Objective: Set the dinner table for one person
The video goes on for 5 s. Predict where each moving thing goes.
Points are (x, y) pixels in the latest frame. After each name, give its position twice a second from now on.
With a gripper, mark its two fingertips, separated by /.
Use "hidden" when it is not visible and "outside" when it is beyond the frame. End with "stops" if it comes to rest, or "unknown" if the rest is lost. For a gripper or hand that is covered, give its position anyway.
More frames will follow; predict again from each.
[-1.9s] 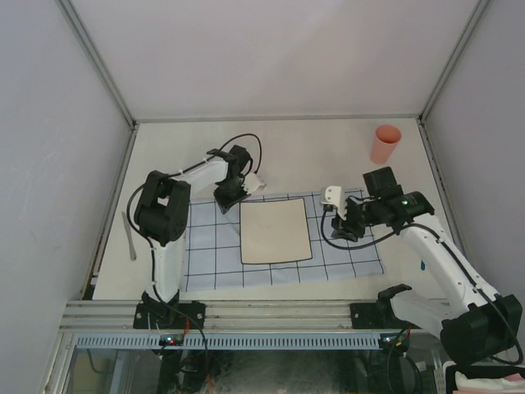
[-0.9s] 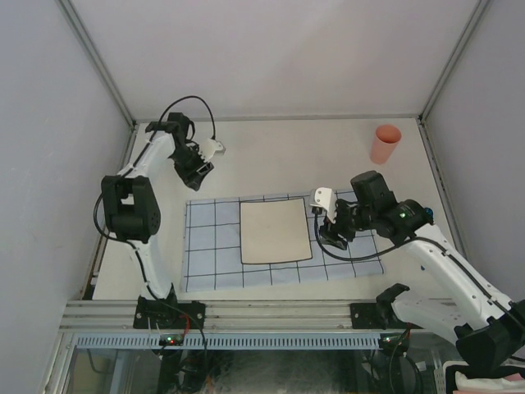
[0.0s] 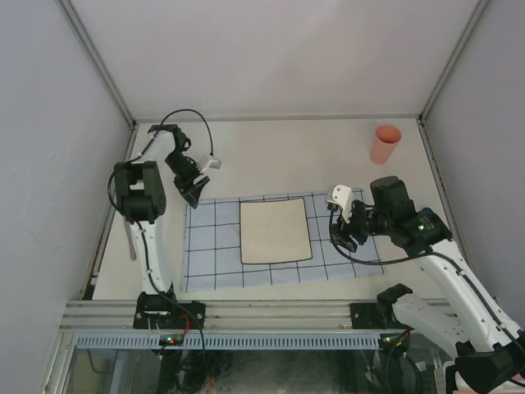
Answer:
robot's left gripper: (191, 198)/(196, 208) (190, 204)/(194, 212) (190, 211)/(193, 215) (191, 214)/(191, 214) (194, 208)/(194, 208) (193, 208)/(193, 208) (193, 208)/(193, 208) (192, 208)/(192, 208) (191, 208)/(191, 208) (182, 198)/(191, 209) (178, 182)/(193, 196)
robot's right gripper: (331, 239)/(338, 222) (334, 237)/(341, 220) (334, 238)/(341, 221) (335, 239)/(342, 221) (335, 239)/(342, 221) (336, 239)/(343, 221) (337, 238)/(344, 220) (337, 237)/(345, 220) (337, 237)/(345, 220) (337, 239)/(345, 222) (323, 228)/(333, 216)

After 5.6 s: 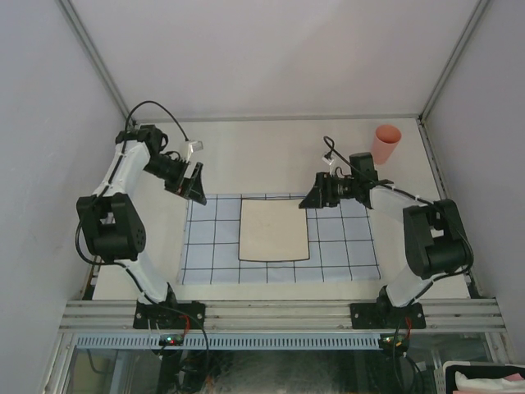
robot's left gripper: (191, 198)/(205, 202) (182, 204)/(200, 211) (139, 190)/(167, 201) (108, 216)/(141, 219) (106, 227)/(138, 229) (112, 227)/(144, 230) stops
robot's right gripper: (300, 205)/(308, 204) (315, 200)/(326, 196) (353, 194)/(372, 183) (392, 196)/(423, 189) (393, 147)/(425, 136) (386, 123)/(412, 106) (384, 125)/(404, 102) (375, 148)/(393, 127) (369, 152)/(386, 131) (374, 154)/(390, 134) (373, 157)/(389, 137)

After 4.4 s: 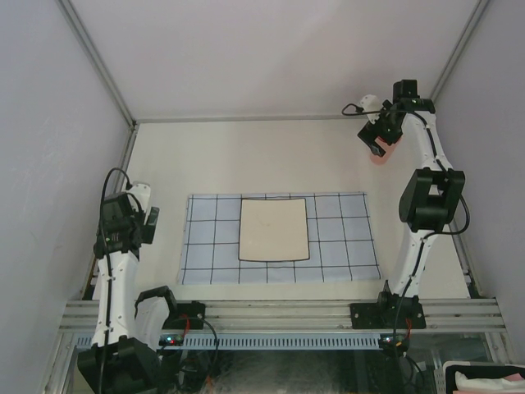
pink cup: (385, 144) (385, 144) (385, 144) (386, 144) (382, 152) (370, 164) (354, 180) (339, 192) stops
robot's right gripper: (374, 153)/(391, 132) (373, 156)/(389, 136) (374, 158)/(384, 145) (380, 152)/(380, 151) (376, 158)/(377, 157) (363, 164)/(364, 163) (347, 191)/(348, 190) (334, 198)/(335, 197) (331, 200)/(331, 198) (322, 206)/(326, 197) (323, 196)/(330, 182)

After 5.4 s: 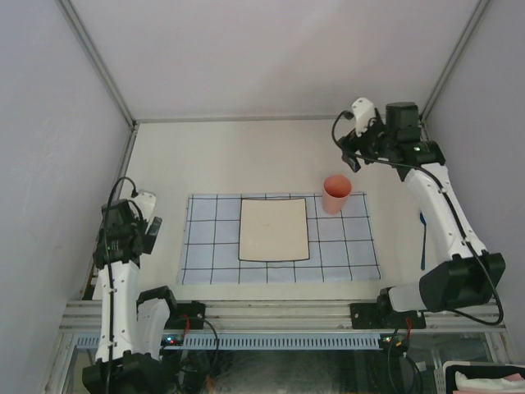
metallic blue spoon: (425, 236) (425, 236) (425, 236) (425, 236) (425, 236) (425, 235) (426, 234) (424, 234) (417, 239) (409, 246) (409, 246)
robot's left gripper: (111, 233)/(142, 241) (120, 231)/(150, 238) stops
robot's right gripper: (344, 158)/(364, 140) (387, 185)/(417, 179) (409, 209)/(435, 212) (416, 233)/(439, 239) (419, 242)/(442, 246) (419, 231)/(440, 231) (421, 222)/(425, 221) (419, 220)/(419, 220) (409, 230)/(409, 230) (401, 231)/(404, 231) (403, 221)/(416, 220)

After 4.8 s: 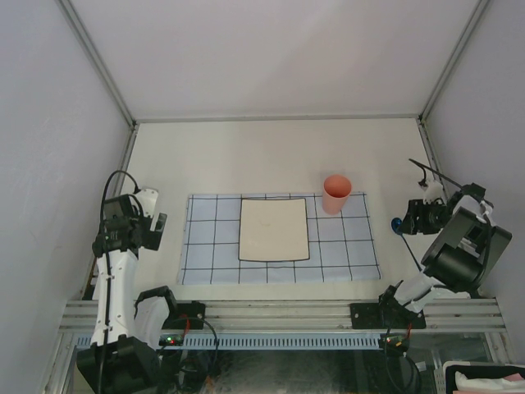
metallic blue spoon: (409, 246) (409, 246) (409, 246) (409, 246) (409, 246) (408, 246) (398, 245) (389, 244) (380, 243) (369, 244) (353, 248)
robot's right gripper: (398, 229)/(410, 229) (401, 222)/(411, 221) (396, 219)/(405, 218) (393, 219)/(399, 218) (397, 222)/(403, 221) (397, 225)/(401, 224) (396, 224)/(396, 224) (394, 222)/(395, 222) (388, 220)/(388, 220) (368, 221)/(368, 221) (355, 224)/(355, 224)

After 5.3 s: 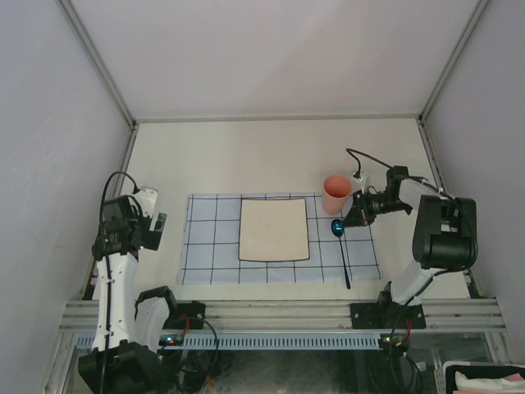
metallic blue spoon: (342, 250) (328, 245) (331, 246) (336, 250) (341, 254) stops
robot's right gripper: (341, 225)/(341, 225) (330, 219)/(330, 219) (332, 222)/(333, 222) (340, 225)/(341, 225) (344, 228)/(345, 228) (341, 228)/(341, 228) (341, 228)/(343, 227) (356, 219)/(364, 216) (355, 236)/(374, 216) (344, 246)/(361, 225) (330, 236)/(353, 220)

